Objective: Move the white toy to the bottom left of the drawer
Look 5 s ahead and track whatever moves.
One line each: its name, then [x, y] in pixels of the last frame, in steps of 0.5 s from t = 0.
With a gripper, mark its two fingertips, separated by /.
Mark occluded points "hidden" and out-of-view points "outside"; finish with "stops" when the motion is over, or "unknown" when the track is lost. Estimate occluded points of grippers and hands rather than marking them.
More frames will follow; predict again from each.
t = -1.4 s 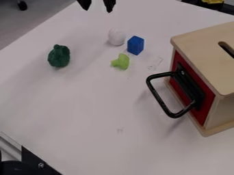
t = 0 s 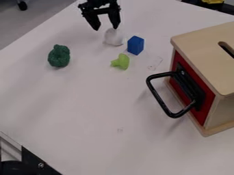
white ball: [114, 37] [113, 36] [115, 35] [116, 35] [114, 29] [108, 23] [94, 22] [81, 45] [78, 61] [75, 76] [74, 80]
robot gripper: [97, 30]/[116, 29] [102, 35]/[120, 34] [104, 41]/[122, 41] [105, 42]/[121, 41] [103, 36]/[119, 36] [97, 30]/[114, 30] [82, 30]/[101, 30] [68, 53]/[89, 54] [66, 68]/[86, 71] [64, 84]/[84, 88] [62, 79]/[84, 83]

